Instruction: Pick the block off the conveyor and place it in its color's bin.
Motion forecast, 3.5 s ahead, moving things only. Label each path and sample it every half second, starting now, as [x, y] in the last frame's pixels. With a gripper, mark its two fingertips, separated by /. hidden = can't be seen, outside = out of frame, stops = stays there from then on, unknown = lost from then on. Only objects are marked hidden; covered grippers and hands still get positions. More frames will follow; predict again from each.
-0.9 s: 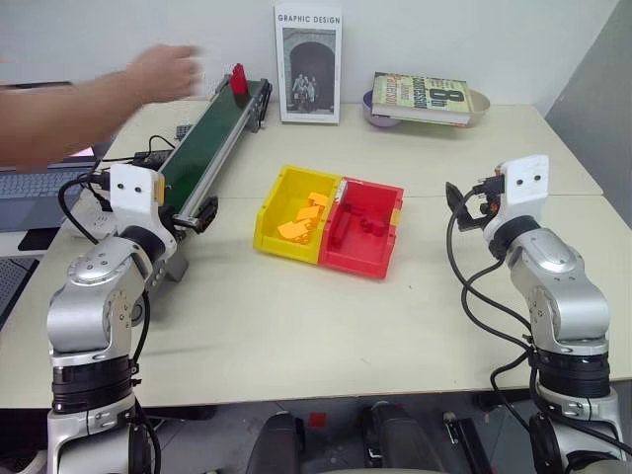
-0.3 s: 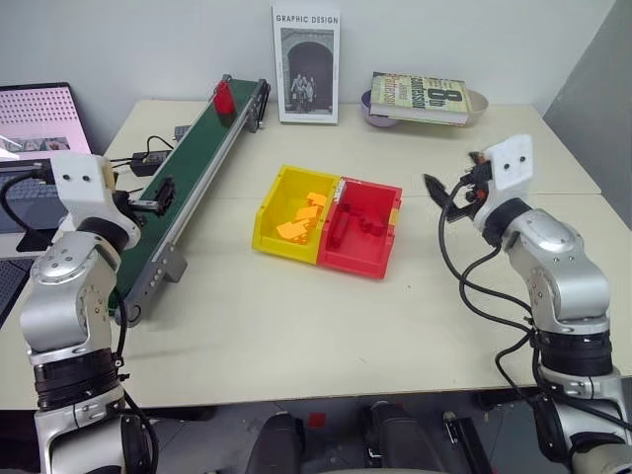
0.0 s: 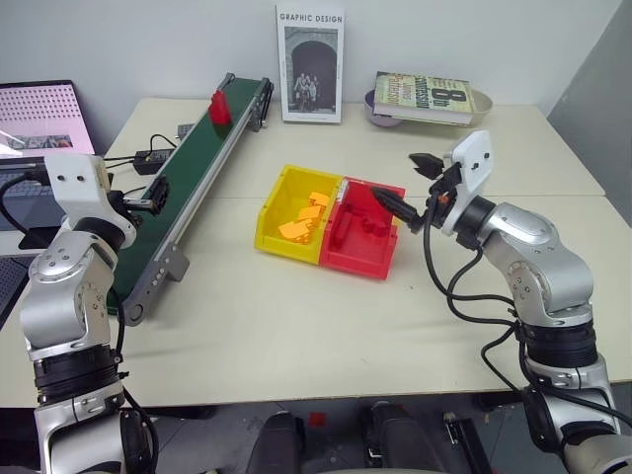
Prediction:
red block: [218, 108] [203, 129] [186, 152] [165, 180] [153, 198] [174, 173] [313, 191] [360, 230]
left gripper: [108, 172]/[163, 177] [113, 180]/[164, 183] [124, 183]/[174, 186] [130, 191]/[177, 195] [139, 190]/[174, 194] [165, 165]/[201, 171] [323, 183]/[340, 198] [357, 181]/[376, 211]
right gripper: [371, 188]/[409, 156] [341, 225]/[359, 178] [336, 231]/[354, 179] [338, 232]/[357, 180] [344, 231]/[364, 181] [368, 232]/[394, 189] [392, 253]/[426, 216] [404, 250]/[444, 214]

